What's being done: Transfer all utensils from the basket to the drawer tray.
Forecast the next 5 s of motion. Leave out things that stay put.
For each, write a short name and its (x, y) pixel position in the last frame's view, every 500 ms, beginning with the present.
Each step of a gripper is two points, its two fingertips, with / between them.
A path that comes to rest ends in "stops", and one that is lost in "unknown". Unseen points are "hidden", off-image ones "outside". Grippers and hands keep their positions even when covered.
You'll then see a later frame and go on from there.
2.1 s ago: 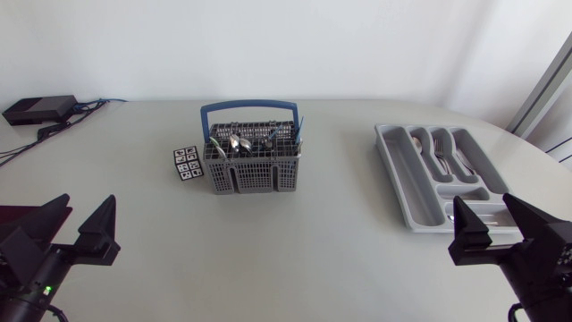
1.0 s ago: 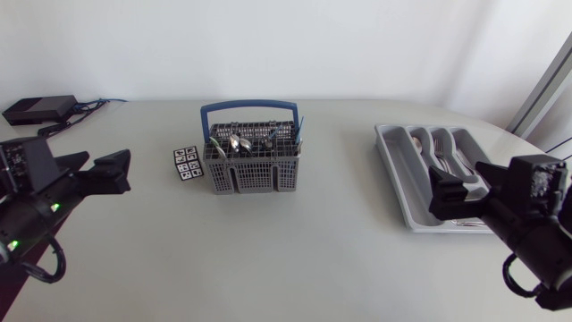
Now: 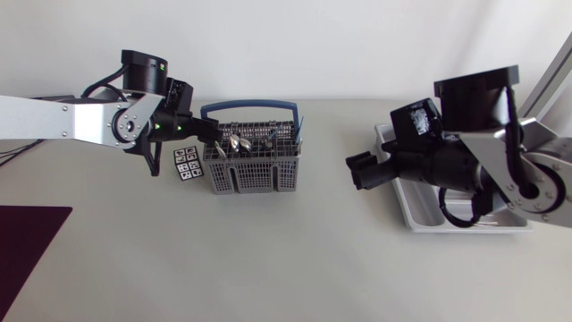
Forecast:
grey cutlery basket with blue handle: (252, 154) (255, 167) (259, 181) (262, 194) (262, 194) (263, 190) (266, 186) stops
silver teaspoon: (296, 158) (298, 178) (299, 198) (301, 217) (301, 217) (306, 206) (312, 196) (316, 192) stops
grey-blue chopstick: (267, 146) (268, 161) (270, 177) (271, 192) (271, 192) (277, 187) (282, 183) stops
blue chopstick: (294, 146) (299, 164) (304, 182) (308, 200) (308, 200) (311, 192) (315, 183) stops
dark metal spoon: (268, 153) (269, 168) (270, 184) (271, 199) (271, 199) (277, 194) (284, 188) stops
robot's left gripper: (192, 119)/(219, 127) (207, 119)/(214, 121) (214, 132)/(218, 134) (186, 136)/(210, 147) (167, 166)/(187, 176) (198, 180)/(211, 188) (206, 186)/(219, 195) (201, 184)/(216, 194) (183, 171)/(201, 182) (180, 167)/(199, 179) (184, 167)/(204, 181)
robot's right gripper: (344, 163)/(382, 149) (321, 150)/(355, 137) (324, 151)/(360, 137) (344, 185)/(380, 167) (337, 206)/(367, 188) (319, 196)/(331, 188) (322, 172)/(333, 167) (314, 181)/(325, 175) (335, 179)/(346, 173) (325, 189)/(337, 184) (332, 192)/(348, 184)

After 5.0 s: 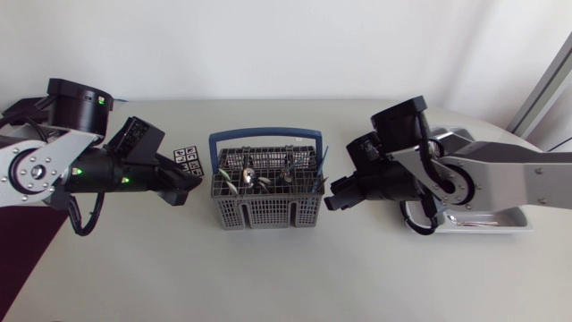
silver teaspoon: (316, 192) hidden hidden hidden hidden hidden hidden (324, 161) (323, 159) stops
robot's left gripper: (184, 167)/(204, 181) (230, 157)/(251, 181) (307, 161)/(328, 187) (315, 169)/(334, 195) (320, 180)/(327, 190) (323, 180)/(324, 181) (323, 169)/(324, 170) (323, 138)/(323, 139) (313, 134)/(313, 134) stops
robot's right gripper: (332, 192)/(348, 184) (348, 198)/(379, 185) (369, 205)/(403, 192) (372, 205)/(406, 192) (372, 204)/(406, 192) (372, 205)/(406, 192) (372, 210)/(406, 196) (373, 207)/(407, 193) (342, 190)/(377, 165) (313, 173)/(338, 154) (316, 165)/(321, 161)

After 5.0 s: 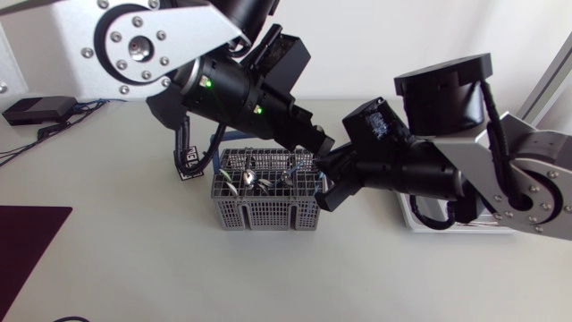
silver teaspoon: (318, 158) (320, 170) (380, 182) (413, 205) (414, 214) (416, 213) (418, 213) (418, 213) (420, 214) (424, 216) (453, 189)
robot's left gripper: (315, 136)/(315, 136) (310, 132)/(322, 139) (279, 94)/(307, 106) (277, 118)/(302, 135) (283, 120)/(308, 139) (279, 137)/(303, 156) (280, 139)/(303, 159) (279, 142)/(302, 162) stops
robot's right gripper: (316, 165)/(321, 161) (317, 170)/(319, 168) (369, 181)/(371, 179) (440, 200)/(441, 198) (447, 201)/(448, 198) (432, 202)/(440, 197) (422, 201)/(435, 202) (413, 215)/(428, 218) (411, 219)/(419, 220) (415, 218)/(416, 218) (444, 195)/(444, 195)

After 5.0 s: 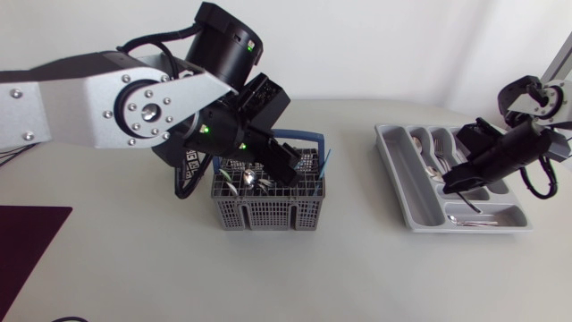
silver teaspoon: (453, 189) (474, 207) (477, 216) (476, 220) (476, 220) (476, 220) (476, 220) hidden hidden hidden (476, 220)
robot's left gripper: (277, 143)/(301, 163) (278, 145)/(302, 165) (280, 148)/(303, 169) (282, 144)/(305, 166) (290, 148)/(310, 174) (302, 147)/(314, 164) (302, 160)/(305, 164) (295, 146)/(296, 147) (295, 120)/(296, 121) (293, 64)/(294, 65) (296, 62)/(297, 62)
robot's right gripper: (444, 195)/(444, 195) (474, 221)/(475, 221) (478, 224)/(478, 223) (486, 212)/(487, 190) (437, 216)/(443, 181) (406, 236)/(412, 199) (401, 238)/(408, 201) (393, 242)/(399, 204) (384, 239)/(393, 201) (357, 189)/(375, 154) (306, 153)/(322, 133)

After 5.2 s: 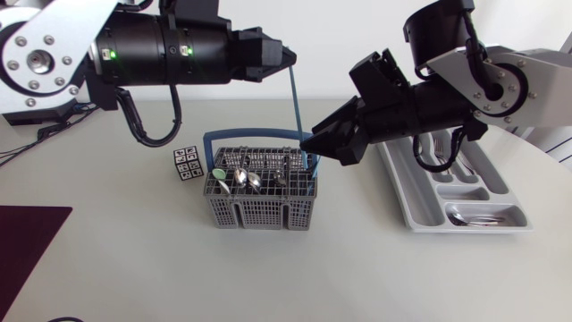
grey-blue chopstick: (298, 115) (294, 121) (308, 127) (376, 140) (391, 160) (406, 181) (412, 189) stops
blue chopstick: (312, 182) (312, 182) (312, 182) (312, 182) (312, 182) (312, 182) (312, 182) (312, 182) (311, 178) (313, 167) (319, 151)
robot's left gripper: (296, 57)/(297, 57) (295, 67)/(296, 67) (287, 41)/(287, 41) (270, 17)/(271, 17) (286, 91)/(314, 106) (282, 134)/(305, 155) (276, 153)/(297, 175) (269, 163)/(288, 187) stops
robot's right gripper: (298, 149)/(312, 133) (291, 144)/(294, 141) (291, 163)/(291, 162) (393, 154)/(393, 154) (416, 187)/(417, 187) (400, 176)/(415, 175) (337, 154)/(351, 145) (317, 159)/(327, 153) (315, 157)/(320, 154) (315, 153)/(315, 153) (331, 116)/(332, 116)

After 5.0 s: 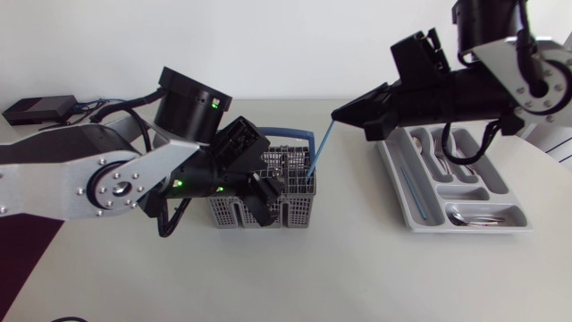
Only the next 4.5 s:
blue chopstick: (319, 151) (386, 114) (422, 168) (428, 187) (415, 187) stops
dark metal spoon: (279, 183) (279, 183) (279, 183) (279, 183) (279, 183) (279, 183) (279, 183) hidden hidden (279, 167)
robot's left gripper: (268, 165)/(287, 189) (266, 161)/(286, 185) (254, 158)/(274, 182) (247, 158)/(267, 182) (237, 153)/(257, 176) (229, 162)/(249, 185) (222, 162)/(243, 186) stops
robot's right gripper: (331, 116)/(332, 116) (404, 72)/(404, 72) (435, 137)/(435, 137) (418, 159)/(418, 159) (405, 154)/(417, 152) (331, 159)/(348, 147) (281, 186)/(298, 172) (272, 183)/(281, 176) (273, 178)/(274, 177) (275, 164)/(275, 164)

